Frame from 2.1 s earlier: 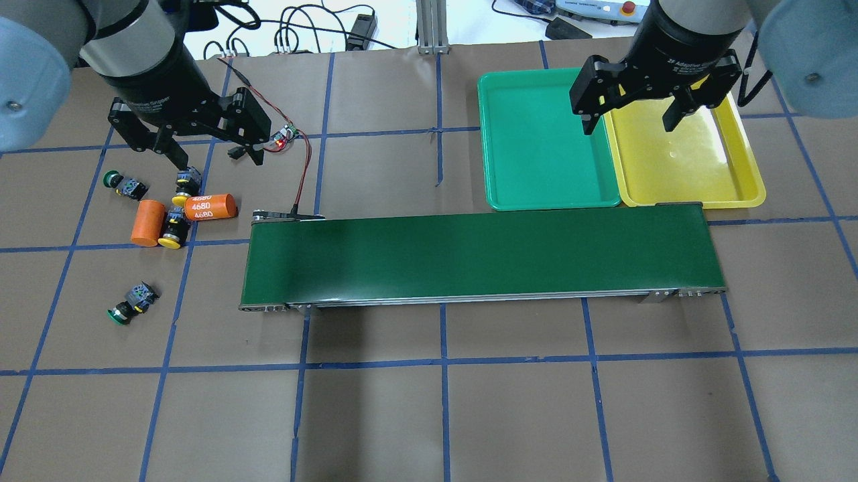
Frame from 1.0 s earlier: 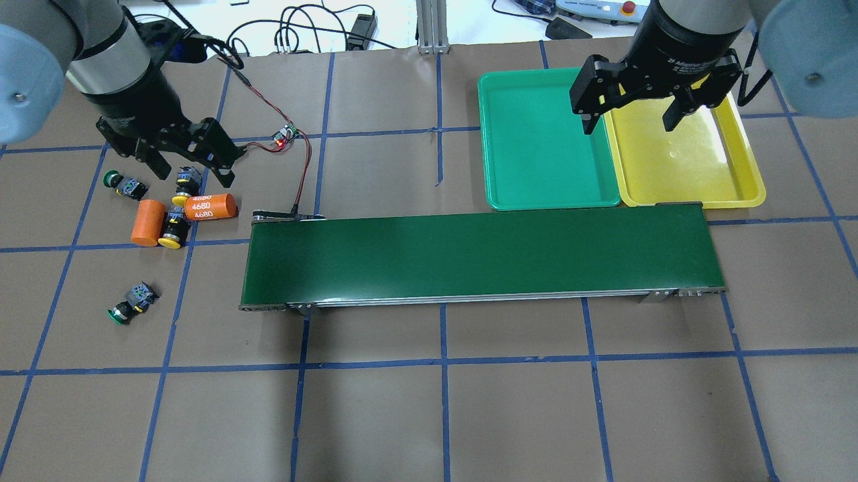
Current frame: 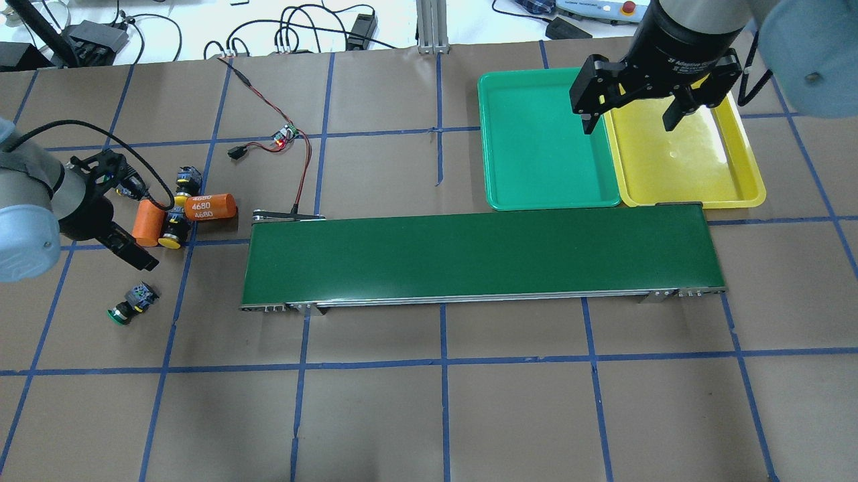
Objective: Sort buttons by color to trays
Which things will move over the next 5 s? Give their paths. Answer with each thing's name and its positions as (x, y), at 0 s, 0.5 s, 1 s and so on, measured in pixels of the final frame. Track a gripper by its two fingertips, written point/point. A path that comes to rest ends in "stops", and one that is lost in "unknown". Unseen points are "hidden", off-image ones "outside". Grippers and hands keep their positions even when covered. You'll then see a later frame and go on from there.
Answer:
green push button: (131, 304) (131, 304) (131, 304) (131, 304) (131, 304) (154, 278) (180, 247) (223, 231) (277, 239) (291, 244) (298, 248)
robot's left gripper: (124, 238)/(155, 265) (120, 256)/(142, 287) (119, 272)/(139, 300) (127, 283)/(147, 310) (134, 290)/(148, 310) (127, 283)/(137, 294) (155, 227)/(172, 233) (224, 218)/(246, 219) (273, 233)/(295, 232) (283, 236)/(304, 234) (291, 240)/(312, 238)

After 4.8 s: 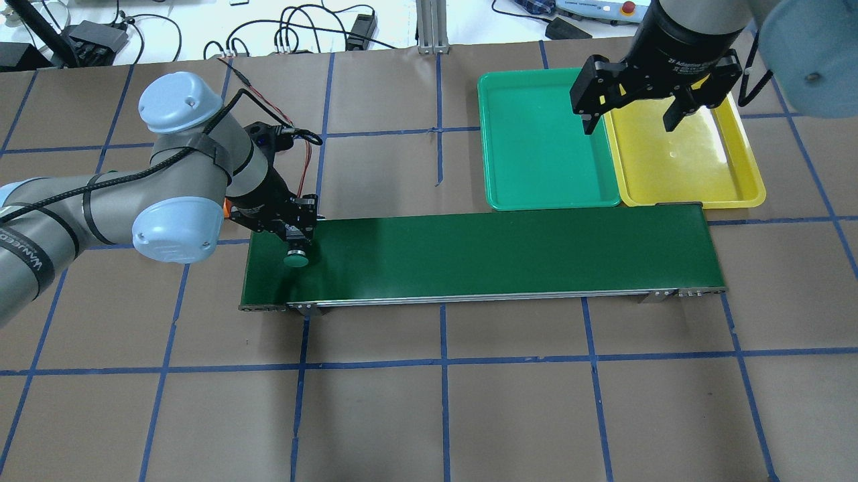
green push button: (296, 245) (302, 252) (308, 258) (320, 258) (330, 257) (341, 257) (352, 257) (364, 256) (375, 256) (385, 256) (397, 255)
orange cylinder marked 4680: (210, 208) (210, 208) (210, 208) (210, 208) (210, 208) (210, 208) (210, 207) (210, 206) (207, 201) (199, 197) (234, 206)
robot's left gripper: (290, 237)/(311, 235) (293, 250)/(314, 248) (269, 236)/(317, 230) (239, 186)/(282, 193) (212, 170)/(240, 198) (198, 178)/(208, 212) (208, 186)/(207, 222) (219, 193)/(218, 227) (219, 193)/(221, 212) (209, 188)/(220, 204) (238, 193)/(251, 210)

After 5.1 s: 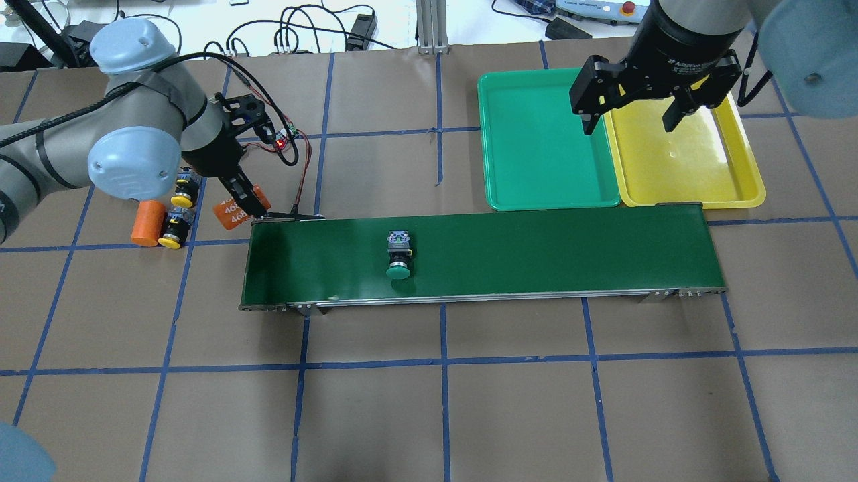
green push button: (399, 254) (409, 254) (420, 254) (431, 253) (442, 253) (454, 253) (465, 253) (476, 252) (488, 252) (500, 251) (511, 250)
orange cylinder marked 4680: (241, 208) (288, 243) (296, 247) (307, 253) (317, 253) (328, 253) (339, 253) (351, 253) (362, 252) (373, 252) (384, 252)
robot's left gripper: (250, 197)/(261, 215) (302, 233)/(307, 256) (310, 238)/(310, 262) (314, 239)/(316, 267) (297, 203)/(306, 240) (217, 185)/(247, 213) (157, 191)/(200, 200) (124, 214)/(167, 213) (123, 217)/(165, 215) (127, 222)/(166, 221) (134, 227)/(157, 226)

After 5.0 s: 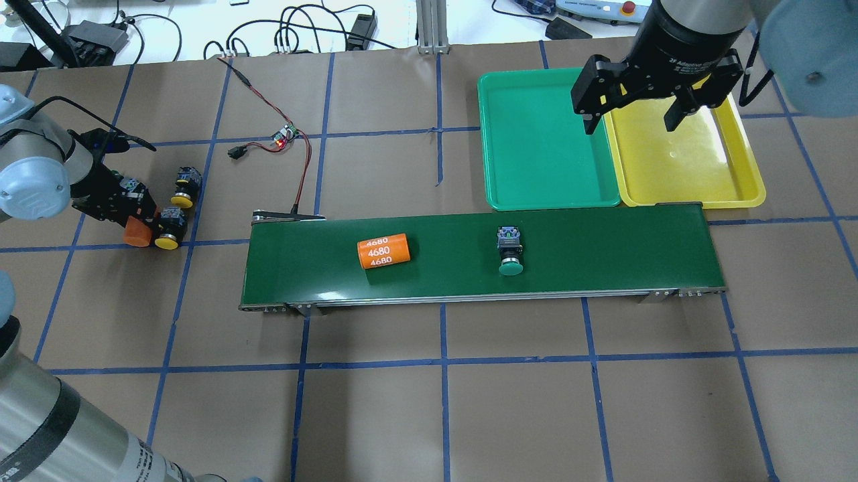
green push button: (509, 250) (522, 250) (533, 249) (544, 249) (556, 249) (568, 249) (581, 248) (592, 248) (606, 248) (603, 214) (594, 169)
orange cylinder marked 4680: (383, 252) (394, 250) (406, 250) (418, 250) (429, 250) (440, 249) (452, 248) (465, 248) (477, 248) (489, 247) (502, 247)
plain orange cylinder: (139, 224) (136, 219) (175, 212) (222, 211) (273, 215) (322, 221) (330, 239) (337, 253) (348, 253) (361, 251) (374, 251)
robot's left gripper: (133, 227)/(157, 226) (131, 223)/(153, 222) (161, 209)/(184, 209) (235, 211)/(253, 219) (284, 207)/(295, 225) (324, 214)/(325, 238) (333, 229)/(333, 254) (336, 242)/(336, 269) (332, 223)/(332, 270) (291, 198)/(300, 245) (230, 184)/(252, 221)
robot's right gripper: (591, 127)/(665, 125) (591, 127)/(665, 125) (591, 126)/(666, 124) (590, 155)/(662, 153) (577, 213)/(639, 212) (567, 235)/(622, 235) (563, 230)/(616, 229) (571, 235)/(622, 236) (590, 238)/(623, 240) (597, 202)/(620, 204) (583, 141)/(604, 142)

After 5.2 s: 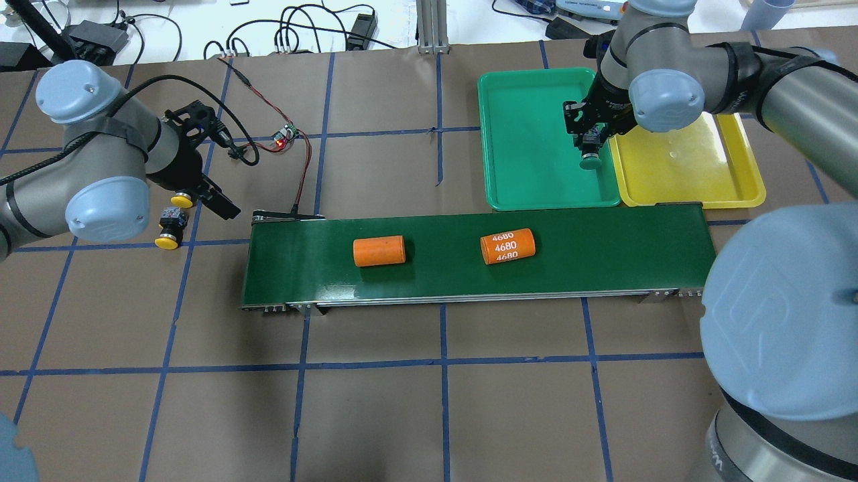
green push button: (590, 149) (568, 163) stops
orange cylinder marked 4680: (508, 246) (520, 245) (532, 245) (543, 245) (555, 244) (566, 244) (579, 242) (591, 242) (602, 242) (614, 241) (626, 241)
plain orange cylinder: (379, 250) (391, 250) (403, 250) (414, 250) (425, 249) (436, 249) (449, 248) (461, 248) (472, 247) (484, 246) (496, 246)
yellow push button: (170, 229) (170, 229) (170, 229) (172, 228) (174, 228) (175, 227) (177, 224) (219, 231) (262, 236) (299, 236) (321, 231)
robot's left gripper: (207, 184)/(236, 213) (174, 172)/(209, 191) (162, 186)/(199, 196) (151, 207)/(190, 210) (155, 224)/(194, 225) (163, 228)/(186, 229) (159, 222)/(176, 222) (186, 217)/(202, 220) (259, 231)/(273, 241) (292, 224)/(301, 239) (318, 220)/(322, 238)
robot's right gripper: (579, 140)/(600, 141) (574, 131)/(621, 133) (594, 119)/(652, 121) (591, 140)/(662, 140) (589, 150)/(663, 150) stops

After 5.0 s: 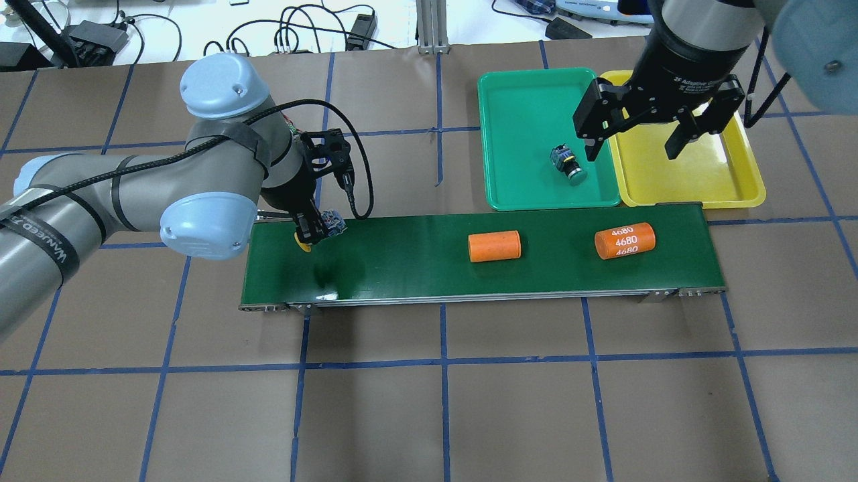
orange cylinder marked 4680: (625, 241) (636, 241) (648, 240) (659, 240) (671, 239) (682, 238) (693, 237) (705, 237) (724, 235) (748, 234) (757, 236)
plain orange cylinder: (495, 246) (506, 246) (517, 245) (528, 245) (539, 245) (550, 244) (560, 243) (572, 242) (583, 242) (595, 242) (602, 242)
yellow push button: (320, 230) (332, 236) (343, 241) (355, 246) (366, 246) (376, 245) (387, 245) (398, 244) (409, 244) (420, 244) (426, 244)
yellow push button: hidden hidden hidden hidden (185, 187) (185, 187) (185, 187) (185, 187) (192, 183) (213, 183) (249, 202)
robot's left gripper: (316, 220)/(321, 237) (332, 224)/(332, 243) (336, 225)/(335, 259) (301, 186)/(308, 234) (226, 113)/(251, 149) (187, 137)/(222, 152) (164, 172)/(201, 176) (170, 188)/(205, 190) (183, 183)/(197, 184) (213, 183)/(226, 187) (274, 219)/(283, 230)

